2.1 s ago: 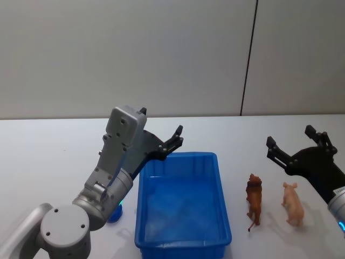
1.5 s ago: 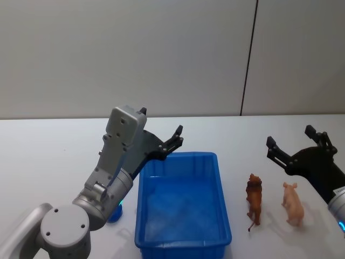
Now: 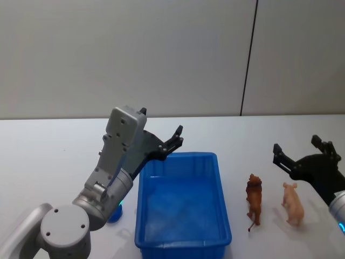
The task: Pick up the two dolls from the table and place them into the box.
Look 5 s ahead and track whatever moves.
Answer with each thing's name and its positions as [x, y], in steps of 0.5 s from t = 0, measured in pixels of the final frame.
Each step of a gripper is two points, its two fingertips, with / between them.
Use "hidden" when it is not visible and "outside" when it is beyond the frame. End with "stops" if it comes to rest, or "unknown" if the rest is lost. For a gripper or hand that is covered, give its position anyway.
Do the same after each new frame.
pink toy pig: [293, 205] [293, 205] [293, 205] [293, 205] [289, 201] [284, 184] [261, 173] [221, 188] [171, 219] [166, 220] [162, 222]
robot's right gripper: [276, 150]/[312, 141] [282, 171]/[317, 165] [277, 193]/[311, 188] [275, 207]/[301, 204] [279, 207]/[292, 206] [275, 192]/[287, 189] [254, 181]/[267, 176] [223, 181]/[234, 173] [185, 190]/[201, 174] [157, 198]/[180, 172] [167, 192]/[192, 169]

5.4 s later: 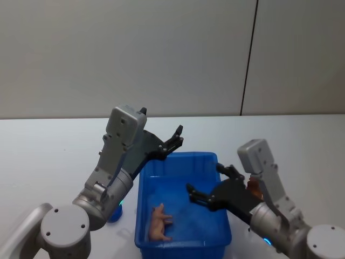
brown toy lion: [254, 199] [254, 199] [254, 199] [256, 199] [256, 198] [256, 198] [254, 196] [244, 189] [233, 181] [220, 184] [206, 194]
robot's right gripper: [188, 188]/[216, 168] [220, 187]/[251, 172] [247, 194]/[281, 184] [248, 199]/[281, 191] [241, 196]/[274, 189] [238, 205]/[270, 199] [238, 207]/[259, 203] [237, 200]/[248, 197] [229, 190]/[240, 186] [208, 178]/[218, 172] [185, 185]/[206, 172]

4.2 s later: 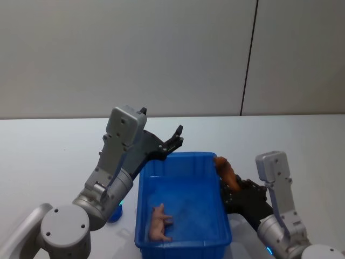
brown toy lion: [229, 178] [215, 188] [200, 199] [185, 209] stops
robot's left gripper: [145, 109]/[179, 126] [145, 109]/[179, 126] [145, 109]/[179, 126] [145, 109]/[179, 126] [145, 109]/[179, 126] [142, 111]/[176, 128] [123, 122]/[159, 136] [102, 141]/[137, 153] [92, 161]/[126, 172] [90, 176]/[121, 188] [92, 183]/[121, 194]
robot's right gripper: [222, 184]/[233, 180] [197, 177]/[210, 170] [183, 189]/[208, 173] [199, 187]/[229, 172] [231, 185]/[265, 174] [251, 186]/[286, 178] [257, 187]/[293, 180] [259, 187]/[295, 180] stops

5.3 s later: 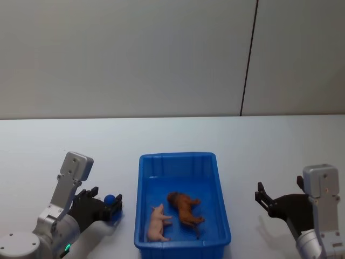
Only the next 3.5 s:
blue rubber duck: [111, 209] [105, 207] [103, 192] [120, 170] [143, 173] [178, 198] [205, 202] [204, 202]
robot's left gripper: [96, 189]/[119, 196] [101, 194]/[110, 197] [102, 181]/[109, 183] [116, 155]/[122, 157] [142, 146]/[147, 149] [169, 148]/[185, 162] [177, 149]/[201, 173] unknown

